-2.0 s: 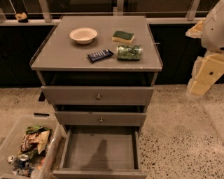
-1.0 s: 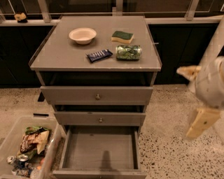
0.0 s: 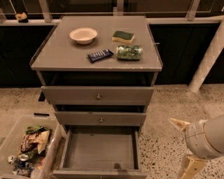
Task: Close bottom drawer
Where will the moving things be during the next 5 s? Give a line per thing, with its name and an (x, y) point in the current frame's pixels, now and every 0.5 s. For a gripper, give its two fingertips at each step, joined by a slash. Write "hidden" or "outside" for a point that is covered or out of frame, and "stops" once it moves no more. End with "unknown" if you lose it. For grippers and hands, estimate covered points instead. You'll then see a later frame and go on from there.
robot gripper with yellow fingers: (169, 120)/(180, 178) (170, 128)/(180, 178) (171, 155)/(181, 178) outside outside outside outside outside outside outside outside

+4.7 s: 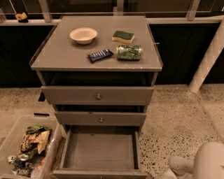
grey wooden drawer: (101, 154) (101, 154) (101, 154) (101, 153) (101, 150) (101, 148) (101, 148) (101, 146) (101, 143) (101, 142) (101, 141)
robot gripper with yellow fingers: outside outside (141, 178)/(152, 178) (136, 178)/(145, 178) (131, 173)/(138, 178) (126, 169)/(134, 178) (128, 167)/(137, 178) (130, 161)/(135, 178) (129, 156)/(130, 177) (127, 154)/(126, 174) (125, 152)/(121, 172)

